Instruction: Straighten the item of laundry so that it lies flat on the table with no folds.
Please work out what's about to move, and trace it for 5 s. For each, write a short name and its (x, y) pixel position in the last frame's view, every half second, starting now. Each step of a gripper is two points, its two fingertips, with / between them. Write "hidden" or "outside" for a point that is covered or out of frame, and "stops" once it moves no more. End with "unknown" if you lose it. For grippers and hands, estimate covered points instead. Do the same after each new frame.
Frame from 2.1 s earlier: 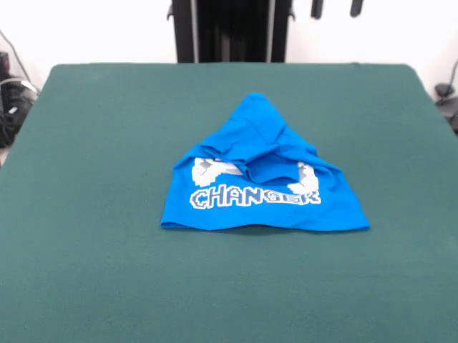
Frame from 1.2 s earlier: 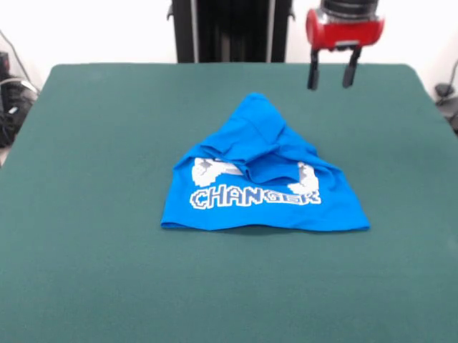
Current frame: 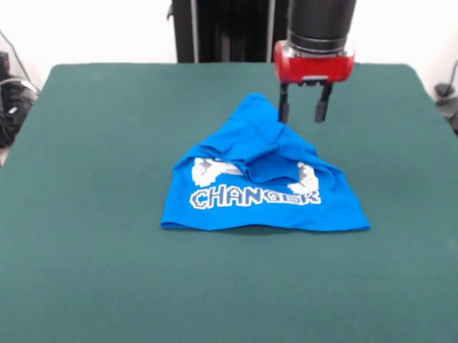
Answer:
gripper: (315, 121)/(288, 121) (308, 129)/(280, 129) (269, 131)/(241, 130) (243, 130)/(216, 128) (246, 132)/(219, 131) (234, 136)/(209, 136) (213, 138)/(189, 137) (218, 139)/(193, 139) (235, 141)/(210, 142) (239, 142)/(215, 143) (239, 143)/(214, 144)

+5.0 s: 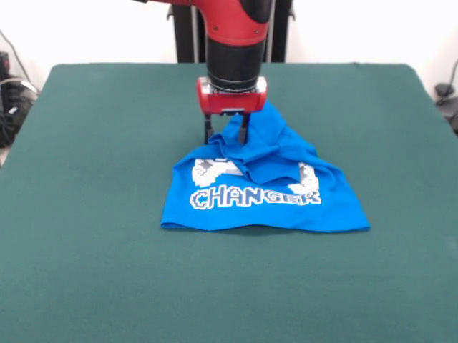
gripper: (239, 143)/(214, 144) (239, 143)/(214, 144) (237, 141)/(211, 142) (234, 139)/(208, 139) (240, 138)/(215, 139) (244, 139)/(218, 139) (242, 139)/(216, 140) (240, 139)/(214, 139) (240, 139)/(214, 140) (239, 141)/(213, 142) (231, 141)/(205, 141)

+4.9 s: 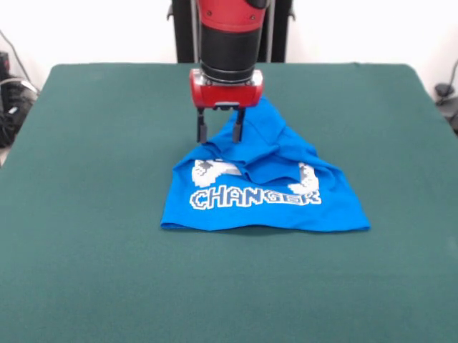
gripper: (232, 141)/(206, 141) (231, 141)/(205, 141) (231, 141)/(205, 141) (230, 141)/(205, 141) (230, 143)/(204, 143) (230, 145)/(204, 145) (217, 146)/(217, 146) (223, 145)/(210, 145) (232, 145)/(207, 145) (232, 145)/(206, 145) (228, 145)/(203, 145)

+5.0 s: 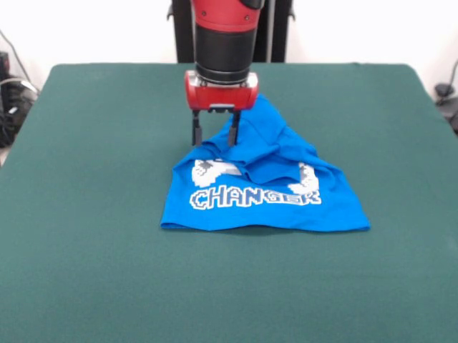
gripper: (228, 145)/(203, 145) (228, 145)/(202, 145) (231, 147)/(206, 148) (227, 149)/(203, 149) (214, 147)/(214, 147) (214, 147)/(214, 147) (218, 145)/(218, 145) (226, 139)/(226, 139) (224, 137)/(224, 137) (235, 136)/(210, 137) (235, 136)/(210, 137)

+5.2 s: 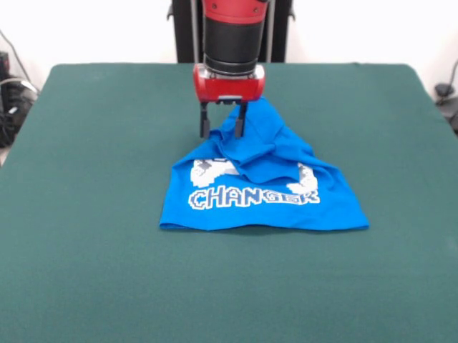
blue printed T-shirt: (260, 177) (260, 177) (260, 177) (260, 177) (261, 176) (264, 172) (272, 162) (279, 155) (288, 149) (296, 145) (294, 150)
gripper: (235, 136)/(210, 137) (222, 136)/(222, 136) (221, 136)/(221, 136) (233, 129)/(233, 129) (254, 118)/(254, 118) (292, 94)/(292, 94) (337, 65)/(337, 65) (345, 55)/(345, 55) (365, 55)/(365, 55) (368, 64)/(367, 64) (379, 68)/(356, 64)

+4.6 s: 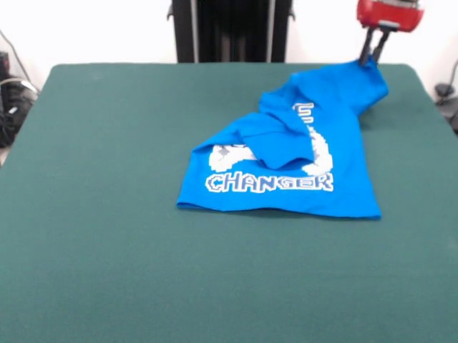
gripper: (370, 66)/(364, 65) (379, 68)/(356, 63) (377, 66)/(353, 62) (345, 74)/(320, 67) (326, 87)/(299, 80) (304, 111)/(276, 103) (299, 134)/(271, 128) (320, 138)/(292, 134) (328, 142)/(300, 139) (314, 145)/(287, 142) (312, 147)/(286, 144)

